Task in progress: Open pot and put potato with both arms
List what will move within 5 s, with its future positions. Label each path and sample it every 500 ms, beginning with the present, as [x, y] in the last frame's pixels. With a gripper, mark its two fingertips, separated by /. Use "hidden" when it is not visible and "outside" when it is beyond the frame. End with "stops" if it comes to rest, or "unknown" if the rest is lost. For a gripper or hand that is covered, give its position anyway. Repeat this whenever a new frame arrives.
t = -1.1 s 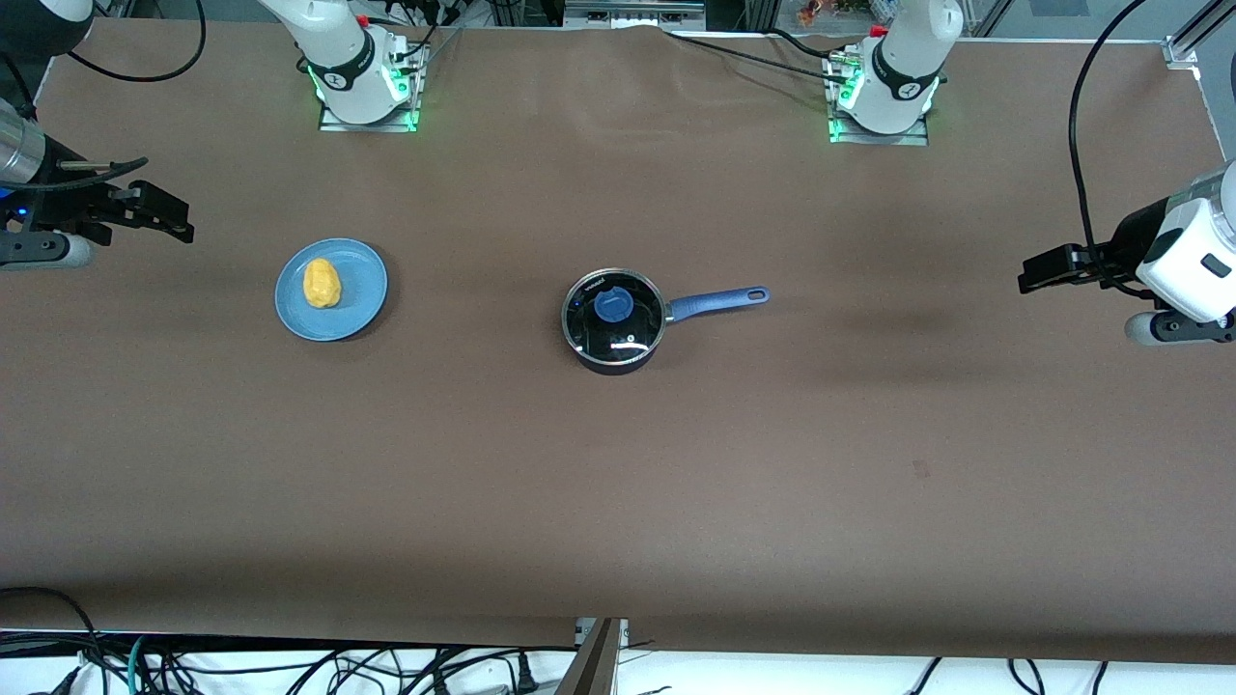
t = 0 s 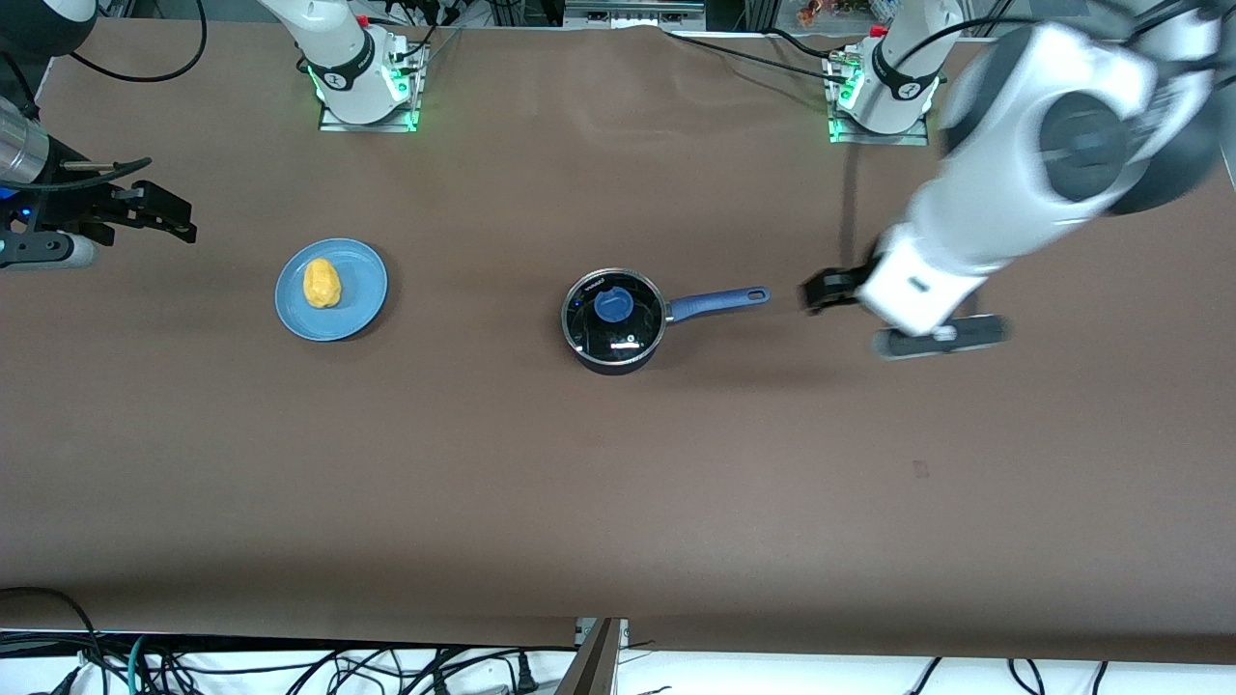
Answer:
glass lid with blue knob: [614, 315] [614, 315] [614, 315] [614, 315] [614, 315] [624, 325] [722, 360] [839, 384] [903, 388] [967, 391] [977, 392]
robot's left gripper: [816, 306]/[885, 298] [671, 331]/[731, 317] [608, 327]/[662, 311] [593, 318]/[645, 302] [593, 314]/[633, 302] [595, 318]/[630, 307] [696, 360]/[737, 351] [897, 386]/[937, 386] [969, 386]/[1005, 393] [969, 388]/[1008, 396] [996, 377]/[1052, 388]
robot's right gripper: [117, 239]/[192, 237] [118, 239]/[193, 236] [119, 238]/[193, 236] [119, 238]/[193, 235] [119, 238]/[193, 235] [119, 238]/[193, 235] [120, 237]/[194, 234] [191, 241]/[258, 233] [249, 276]/[308, 265] [287, 284]/[339, 271] [299, 297]/[344, 286]

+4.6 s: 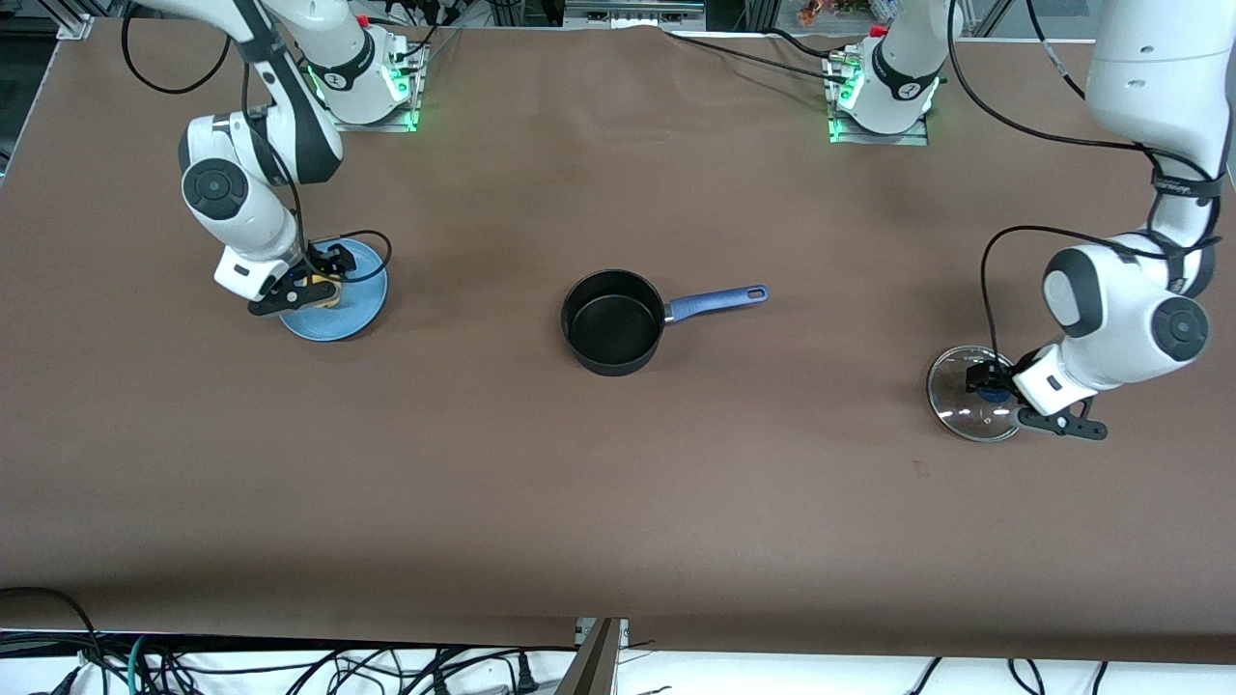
yellow potato: [322, 284] [322, 284] [327, 280] [352, 275] [466, 284] [594, 305] [615, 312] [619, 319] stops
robot's left gripper: [971, 389]/[1017, 399] [1008, 367]/[1067, 375] [1025, 306]/[1097, 307] [1034, 301]/[1107, 301] stops
robot's right gripper: [290, 291]/[341, 278] [306, 297]/[340, 288] [297, 295]/[329, 287] [326, 284]/[363, 278] [450, 293]/[486, 296] [576, 311]/[608, 319] [597, 316]/[628, 323] [595, 320]/[625, 326] [590, 320]/[637, 331] [550, 317]/[603, 332] [383, 316]/[447, 328]

